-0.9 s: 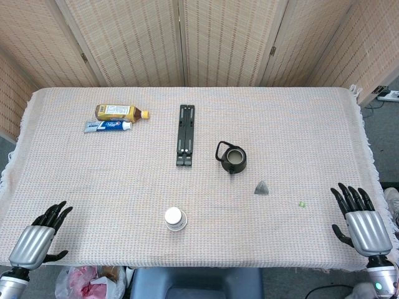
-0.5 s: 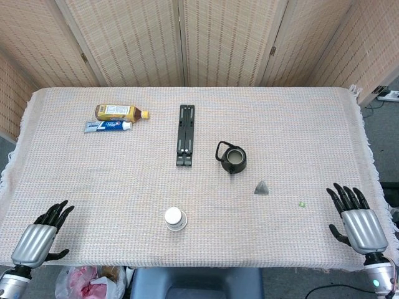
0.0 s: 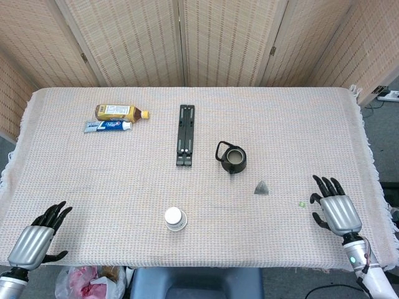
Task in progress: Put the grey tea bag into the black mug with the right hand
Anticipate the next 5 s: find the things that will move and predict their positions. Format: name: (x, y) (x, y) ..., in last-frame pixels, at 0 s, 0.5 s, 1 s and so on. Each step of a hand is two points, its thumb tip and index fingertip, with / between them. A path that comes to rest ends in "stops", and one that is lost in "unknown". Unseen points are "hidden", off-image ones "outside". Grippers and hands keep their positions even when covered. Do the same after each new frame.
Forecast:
grey tea bag: (261, 189) (261, 189) (261, 189) (261, 189) (261, 189) (261, 189) (261, 189) (262, 189) (266, 181) (256, 168) (250, 156)
left robot hand: (67, 252)/(72, 208) (67, 252)/(72, 208) (67, 253)/(72, 209) (67, 253)/(72, 209) (67, 253)/(72, 209) (67, 253)/(72, 209) (66, 252)/(71, 208) (67, 252)/(72, 208) (67, 252)/(72, 207) (65, 249)/(69, 205) (62, 247)/(64, 202)
right robot hand: (314, 213)/(312, 202) (313, 208)/(312, 199) (308, 208)/(307, 199) (305, 208)/(304, 200) (303, 208)/(302, 200) (302, 207)/(301, 201) (300, 203)/(301, 202) (294, 190)/(295, 188) (285, 169)/(286, 168) (270, 148)/(271, 147) (258, 137)/(259, 135)

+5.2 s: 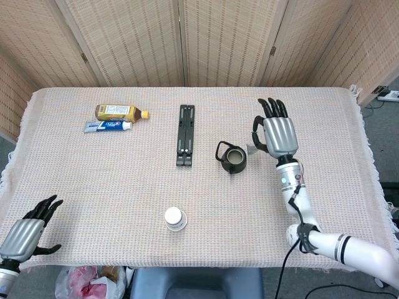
grey tea bag: (252, 149) (246, 150) (232, 154) (234, 156) stops
right robot hand: (254, 133)/(254, 131) (245, 131)/(246, 129) (240, 135)/(241, 133) (253, 147)/(253, 142) (276, 165)/(272, 148) (273, 167)/(265, 140) (263, 168)/(252, 148) (250, 172)/(238, 156) (245, 173)/(234, 158) (254, 175)/(239, 157) (327, 191)/(317, 159)

